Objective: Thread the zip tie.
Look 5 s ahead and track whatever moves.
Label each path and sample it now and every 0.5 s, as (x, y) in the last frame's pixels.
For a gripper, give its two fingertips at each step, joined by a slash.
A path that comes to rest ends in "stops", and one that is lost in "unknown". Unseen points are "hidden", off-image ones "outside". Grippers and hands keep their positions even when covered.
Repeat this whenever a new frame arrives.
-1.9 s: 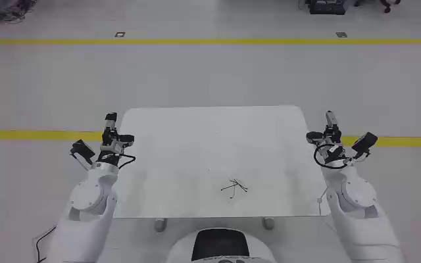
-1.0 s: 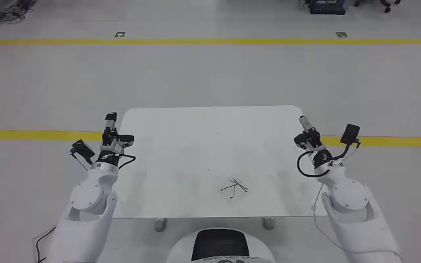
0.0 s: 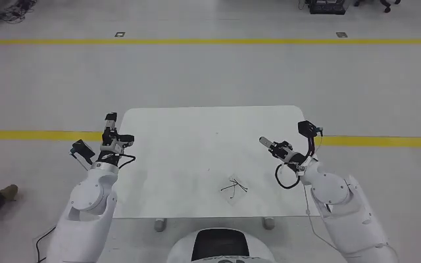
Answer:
robot's right gripper: (260, 138)/(281, 147) (260, 138)/(281, 147) (257, 140)/(279, 147) (238, 167)/(265, 163) (236, 168)/(264, 162) (228, 180)/(257, 169) (226, 184)/(256, 173) (224, 187)/(254, 173) (223, 192)/(251, 173) (229, 196)/(247, 168) (230, 198)/(246, 168)

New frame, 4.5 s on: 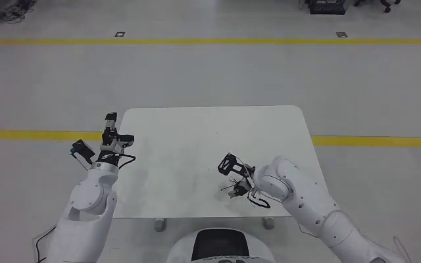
robot's right gripper: (229, 196)/(247, 168) (230, 198)/(246, 168) (231, 203)/(240, 169) (232, 207)/(238, 172) (230, 206)/(237, 172) (230, 204)/(237, 170) (229, 201)/(236, 175) (230, 196)/(234, 182) (231, 193)/(234, 182) (230, 191)/(232, 180) (228, 188)/(229, 183)

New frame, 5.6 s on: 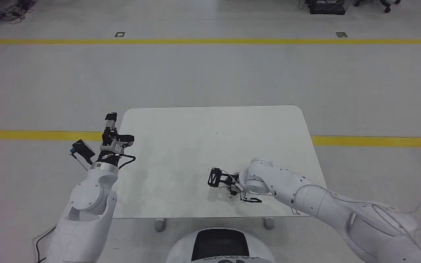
black zip tie: (230, 187) (230, 186) (230, 186) (229, 186) (229, 185) hidden hidden hidden (229, 183) (231, 178) (232, 174)
robot's left gripper: (128, 137)/(112, 114) (128, 137)/(112, 114) (128, 137)/(112, 114) (128, 137)/(112, 114) (128, 137)/(112, 114) (128, 137)/(112, 114) (128, 137)/(112, 114) (128, 137)/(112, 114) (128, 137)/(112, 114) (128, 137)/(112, 114) (133, 134)/(125, 113)
robot's right gripper: (228, 188)/(229, 185) (228, 186)/(228, 186) (227, 194)/(230, 180) (227, 192)/(229, 183) (228, 188)/(228, 187) (227, 188)/(227, 188) (228, 192)/(228, 191) (228, 193)/(228, 193) (226, 182)/(226, 182) (227, 178)/(227, 178) (228, 174)/(229, 173)

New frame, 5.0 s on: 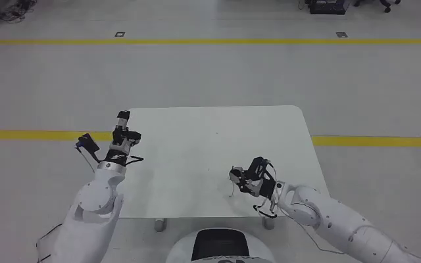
black zip tie: (232, 174) (237, 162) (236, 157) (234, 157) (235, 154) (236, 153) (236, 153) (236, 152) (234, 151) (234, 145) (232, 143)
robot's left gripper: (133, 134)/(125, 113) (153, 137)/(151, 118) (171, 139)/(178, 124) (174, 139)/(184, 126) (175, 139)/(197, 136) (173, 133)/(208, 145) (173, 130)/(210, 149) (174, 123)/(208, 146) (182, 118)/(209, 145) (197, 125)/(214, 157) (205, 129)/(221, 161)
robot's right gripper: (228, 174)/(229, 173) (234, 163)/(234, 163) (231, 158)/(231, 158) (230, 157)/(231, 157) (231, 154)/(231, 154) (232, 152)/(232, 152) (233, 150)/(233, 151) (231, 153)/(231, 154) (230, 152)/(230, 152) (231, 146)/(231, 147) (229, 142)/(229, 142)

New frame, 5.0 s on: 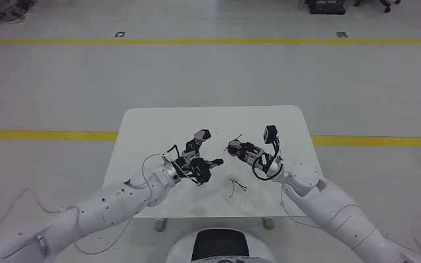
black zip tie: (232, 143) (232, 140) (230, 140) (230, 140) (229, 139) (229, 139) (230, 139) (230, 139) (227, 141) (221, 146) (218, 145)
robot's left gripper: (205, 129)/(221, 161) (206, 124)/(221, 157) (206, 121)/(219, 154) (214, 127)/(220, 145) (217, 130)/(221, 144) (219, 133)/(222, 142) (221, 136)/(223, 143) (223, 140)/(224, 143) (223, 142)/(223, 143) (218, 150)/(218, 150) (213, 142)/(213, 142)
robot's right gripper: (229, 142)/(229, 142) (229, 140)/(229, 140) (227, 140)/(227, 140) (227, 138)/(227, 139) (226, 139)/(226, 139) (227, 139)/(227, 139) (227, 139)/(227, 139) (227, 139)/(227, 139) (226, 139)/(226, 140) (238, 131)/(236, 151) (239, 132)/(238, 153)

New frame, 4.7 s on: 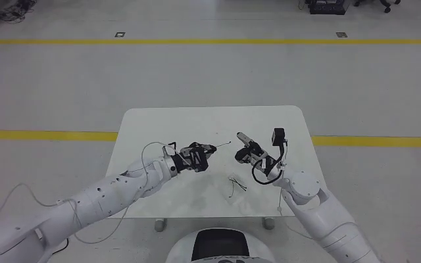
black zip tie: (219, 146) (218, 144) (217, 143) (217, 143) (219, 146) (220, 148) (220, 148) (220, 148) (224, 154) (226, 160) (225, 157)
robot's left gripper: (214, 146)/(215, 146) (212, 142)/(212, 143) (206, 141)/(206, 141) (208, 141)/(208, 141) (212, 147)/(213, 147) (210, 147)/(211, 147) (210, 147)/(211, 147) (210, 147)/(211, 147) (211, 148)/(211, 148) (215, 157)/(215, 157) (212, 154)/(212, 154)
robot's right gripper: (239, 133)/(238, 153) (239, 132)/(238, 153) (243, 140)/(243, 157) (243, 152)/(242, 166) (259, 163)/(250, 172) (258, 163)/(249, 173) (258, 163)/(249, 173) (246, 160)/(243, 165) (244, 157)/(242, 164) (247, 156)/(243, 165) (249, 156)/(241, 167)

